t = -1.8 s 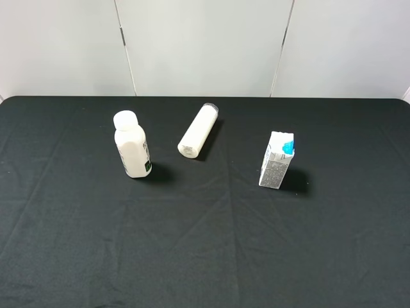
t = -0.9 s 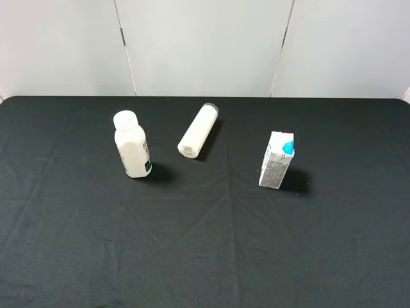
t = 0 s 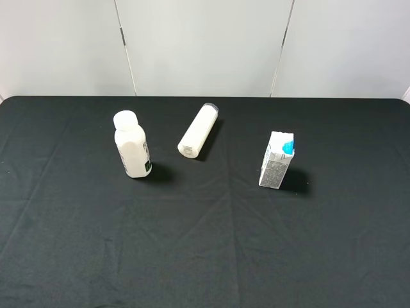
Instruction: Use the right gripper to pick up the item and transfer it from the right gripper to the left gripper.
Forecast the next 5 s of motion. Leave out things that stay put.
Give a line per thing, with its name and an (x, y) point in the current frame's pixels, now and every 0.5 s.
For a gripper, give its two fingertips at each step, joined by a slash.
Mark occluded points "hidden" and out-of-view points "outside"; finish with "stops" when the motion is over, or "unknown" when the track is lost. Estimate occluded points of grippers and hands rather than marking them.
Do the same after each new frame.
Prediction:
white and blue milk carton: (277, 160) (277, 160) (277, 160) (277, 160) (277, 160) (277, 160) (277, 160) (277, 160) (277, 160) (276, 162) (279, 150)
right gripper: outside outside (361, 90)/(409, 82) (312, 102)/(366, 93) (279, 124)/(334, 117) (262, 135)/(314, 132) (254, 154)/(304, 151) (251, 163)/(299, 160) (251, 165)/(296, 163) (260, 165)/(290, 162) (267, 152)/(291, 148)

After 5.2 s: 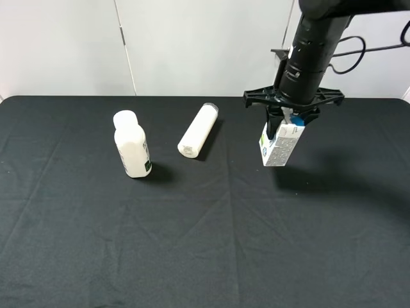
white and blue milk carton: (282, 137) (286, 125) (277, 117) (255, 116) (222, 131) (218, 131) (215, 127) (209, 124) (202, 122) (196, 120) (190, 118)
right gripper: (270, 139)/(295, 135) (274, 129)/(301, 123) (265, 120)/(289, 113) (245, 121)/(265, 110) (218, 142)/(232, 120) (221, 147)/(217, 120) (220, 143)/(211, 117) (213, 140)/(206, 113) (206, 138)/(200, 111) (201, 137)/(195, 109) (196, 135)/(189, 106)
left gripper: outside outside outside outside outside outside outside outside (72, 170)/(32, 115) (133, 170)/(98, 117) (181, 168)/(149, 116)

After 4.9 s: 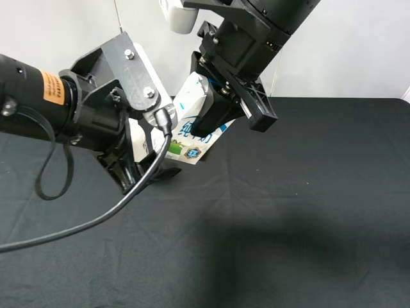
white and blue milk carton: (191, 119) (186, 117) (182, 110) (184, 112) (188, 117) stops
right gripper: (197, 135)/(191, 107) (191, 134)/(185, 104) (184, 129)/(175, 93) (181, 138)/(161, 78) (186, 139)/(167, 79) (198, 143)/(185, 83) (223, 132)/(214, 75) (258, 118)/(261, 59) (276, 99)/(304, 45) (328, 172)/(356, 109) (366, 242)/(397, 177)
left gripper: (179, 171)/(147, 118) (184, 158)/(154, 111) (180, 140)/(161, 113) stops

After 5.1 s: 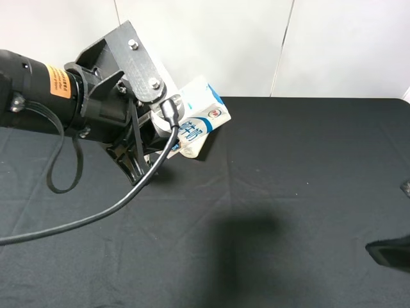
white and blue milk carton: (188, 117) (188, 117) (188, 117) (188, 118) (181, 113) (149, 88) (82, 74) (44, 71) (33, 92) (40, 118) (52, 135)
right gripper: (370, 253)/(402, 188) (388, 263)/(409, 195) (391, 260)/(409, 193) (402, 242)/(409, 176) outside outside outside outside outside outside outside
left gripper: (179, 141)/(163, 115) (179, 141)/(163, 115) (179, 141)/(163, 115) (178, 142)/(162, 115) (172, 137)/(156, 110) (141, 110)/(126, 82) (80, 90)/(66, 62) (45, 86)/(33, 58) (36, 106)/(23, 83) (46, 130)/(31, 112) (59, 147)/(42, 130)

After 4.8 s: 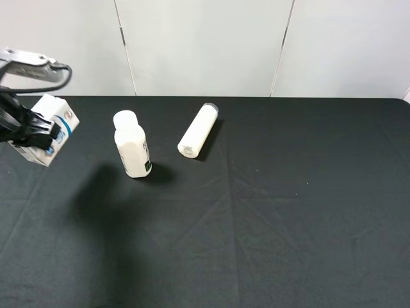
white and blue milk carton: (45, 130) (66, 145) (73, 150) (78, 155) stops
left gripper: (53, 142)/(36, 125) (73, 155)/(55, 141) (84, 156)/(64, 145) (94, 157)/(66, 146) (96, 153)/(53, 138) (88, 136)/(44, 117) outside outside outside outside outside

